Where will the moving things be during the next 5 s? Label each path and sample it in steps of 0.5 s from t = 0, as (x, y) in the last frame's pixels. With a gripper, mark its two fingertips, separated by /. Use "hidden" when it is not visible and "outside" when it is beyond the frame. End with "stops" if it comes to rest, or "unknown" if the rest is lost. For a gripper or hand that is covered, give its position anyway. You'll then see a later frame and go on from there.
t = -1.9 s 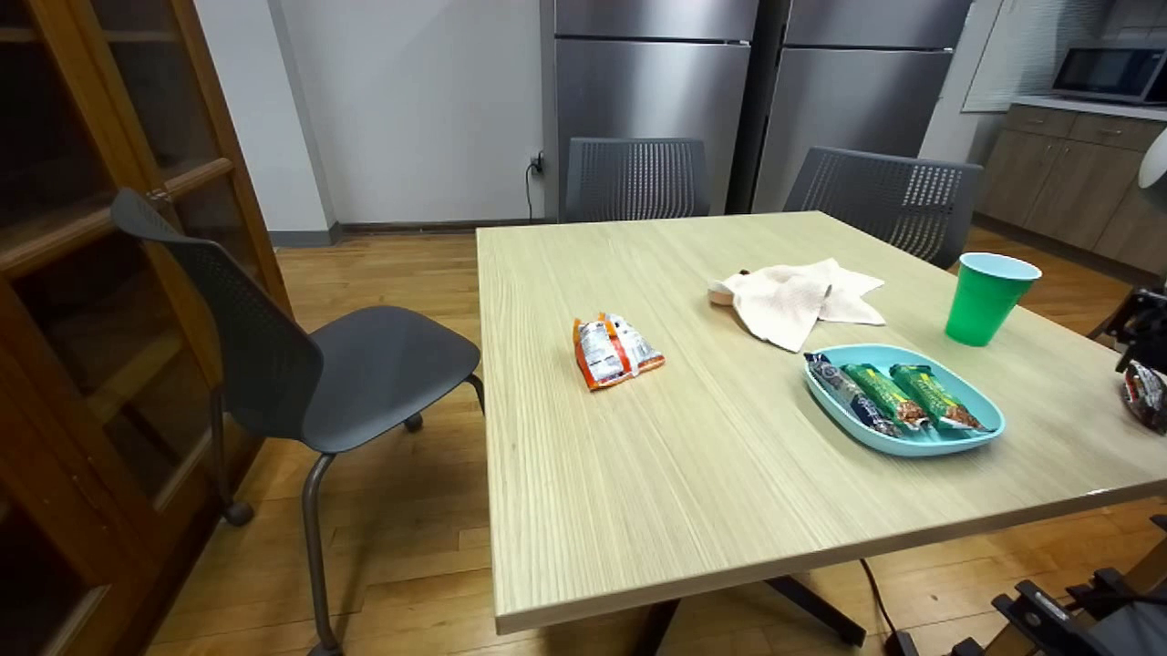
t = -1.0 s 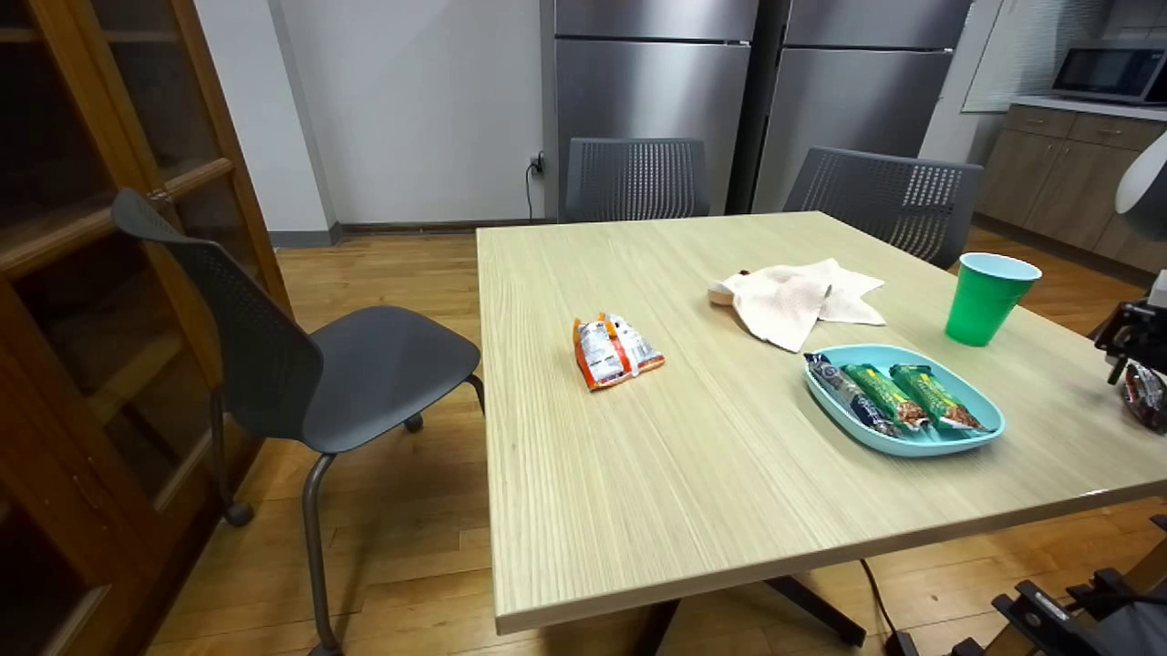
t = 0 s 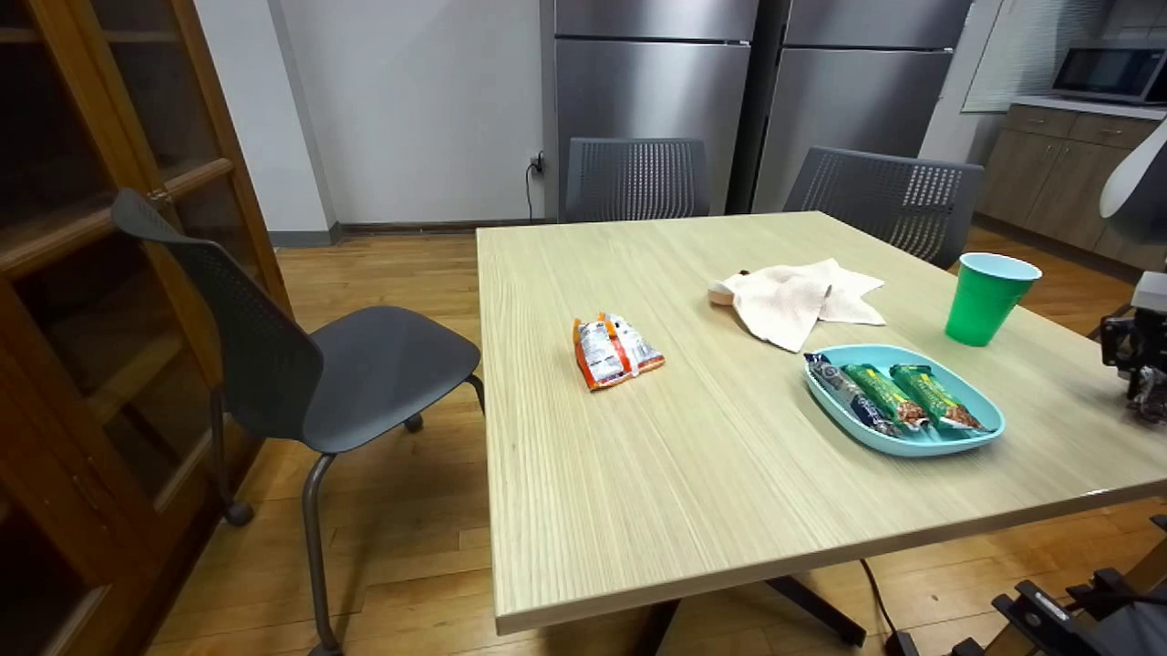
dark wrapped snack bar: (1147, 394) (1146, 378) (1127, 357) (1081, 354) (1032, 363) (996, 364) (979, 367) (963, 369) (946, 372) (939, 377) (911, 384)
gripper: (1165, 404)/(1133, 396) (1150, 391)/(1135, 387) (1128, 361)/(1114, 357) (1068, 359)/(1054, 355) (1018, 364)/(1006, 361) (982, 364)/(970, 362) (939, 365)/(929, 364) (920, 364)/(909, 363) (920, 364)/(911, 364) (923, 367)/(907, 368) (937, 354)/(887, 356)

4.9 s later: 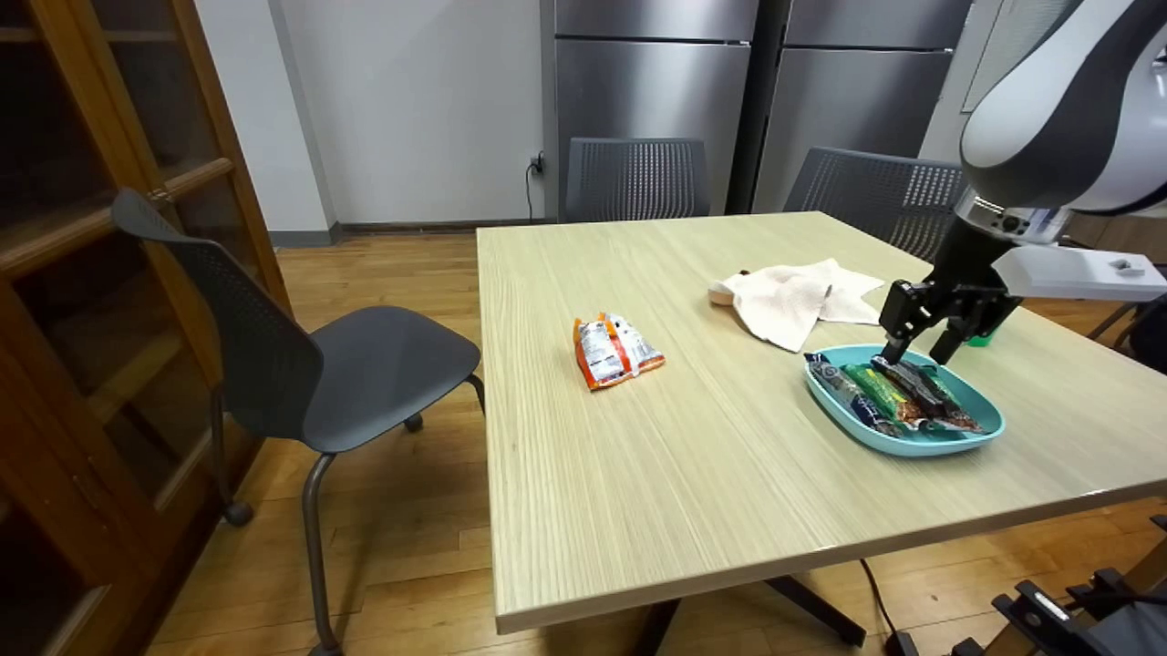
gripper: (933, 358)/(892, 360) (943, 343)/(881, 344) (929, 305)/(869, 306) (909, 271)/(853, 273) (903, 270)/(848, 273) (902, 270)/(847, 273) (890, 268)/(839, 273) (864, 272)/(818, 280) (849, 282)/(806, 290) (839, 287)/(801, 295) (824, 296)/(810, 299)

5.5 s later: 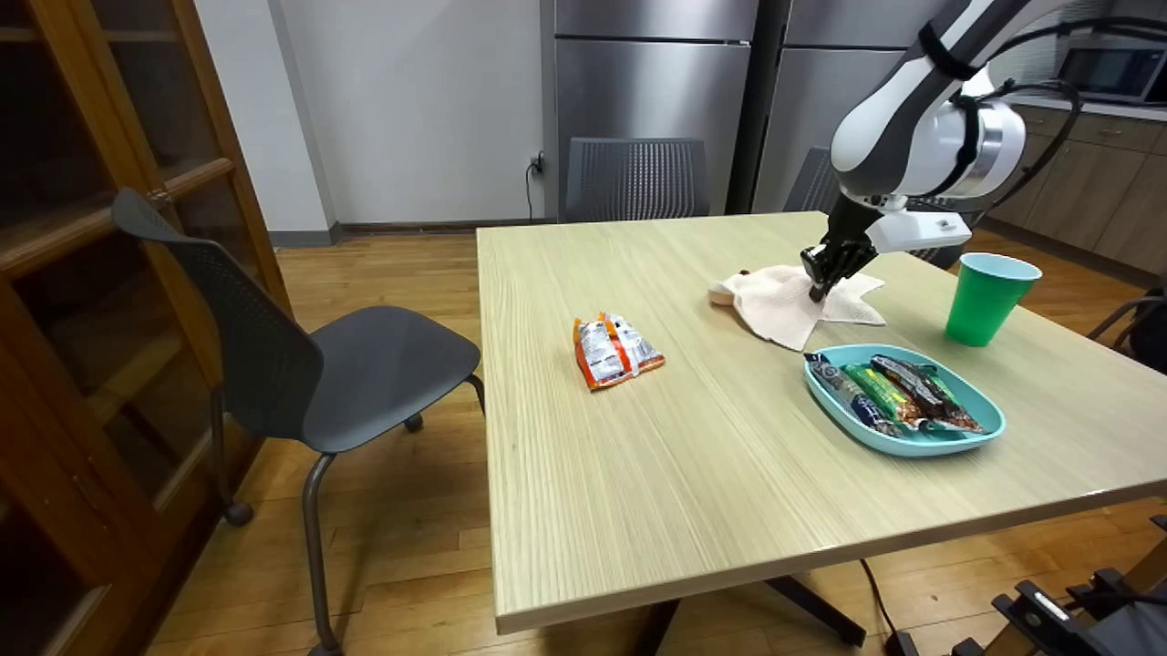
cream cloth towel: (797, 299) (797, 299) (799, 299) (804, 297) (808, 293) (813, 289) (819, 284) (830, 276) (833, 261) (846, 268) (866, 287)
gripper: (817, 297)/(816, 298) (821, 288)/(820, 288) (837, 281)/(836, 281) (849, 261)/(847, 261) (850, 247)/(849, 248) (852, 234)/(851, 234) (860, 225)/(858, 225) (869, 210)/(867, 210) (867, 184)/(866, 184) (881, 186)/(880, 186) (907, 207)/(906, 208)

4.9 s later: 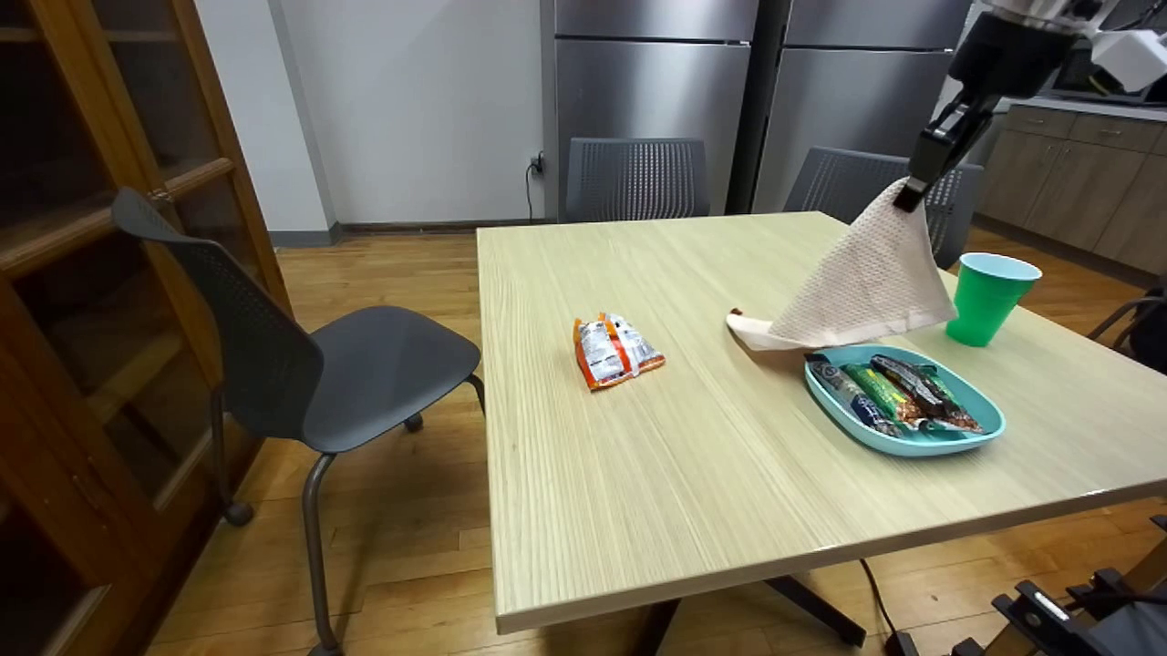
cream cloth towel: (864, 286) (880, 295) (897, 293) (910, 309) (921, 322) (934, 331) (948, 339) (947, 358) (947, 377) (946, 391) (945, 392)
gripper: (904, 206)/(904, 206) (924, 213)/(923, 214) (950, 207)/(949, 208) (974, 230)/(974, 231) (1001, 250)/(1001, 251) (1023, 259)/(1023, 260) (1060, 262)/(1060, 263) (1089, 292)/(1090, 293) (1093, 318)/(1093, 319) (1071, 306)/(1070, 326) (1023, 276)/(1003, 305)

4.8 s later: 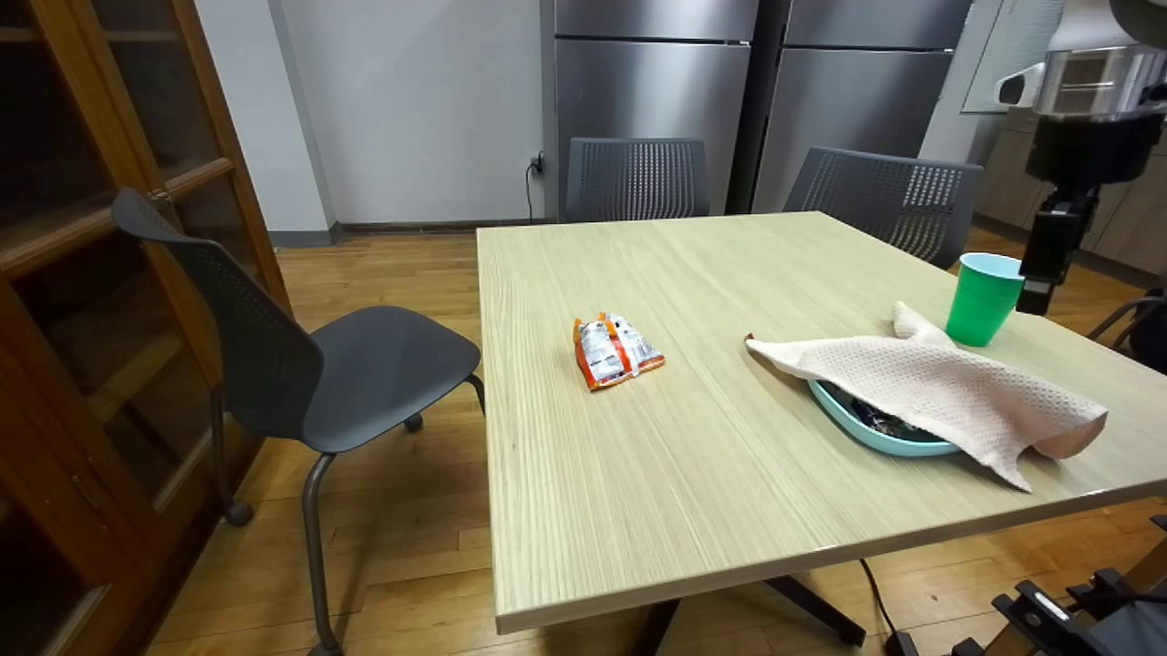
gripper: (1045, 282)/(1034, 310) (985, 278)/(959, 304) (958, 306)/(938, 336) (944, 333)/(930, 368) (927, 345)/(919, 384) (893, 343)/(886, 384) (846, 361)/(838, 400) stops

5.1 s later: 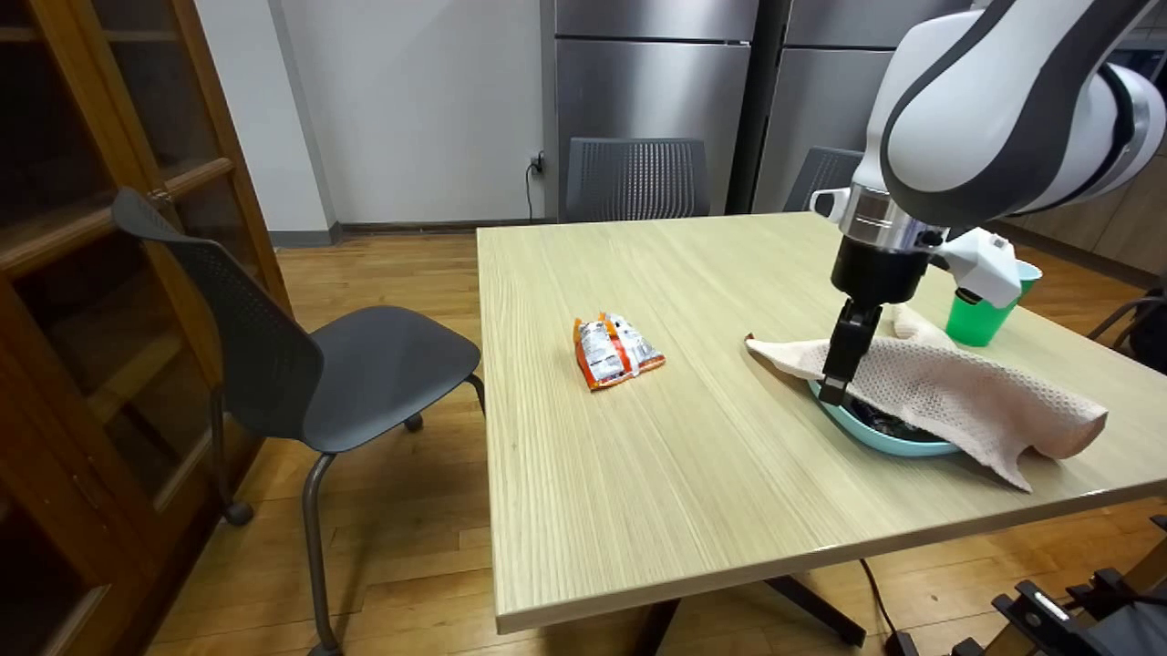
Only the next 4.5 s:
gripper: (841, 363)/(831, 400) (834, 380)/(829, 397) (830, 387)/(830, 388) (844, 374)/(839, 397) (869, 372)/(875, 418) (875, 373)/(879, 423) (855, 359)/(848, 406) (834, 354)/(818, 397) (823, 353)/(804, 397) (823, 347)/(804, 394)

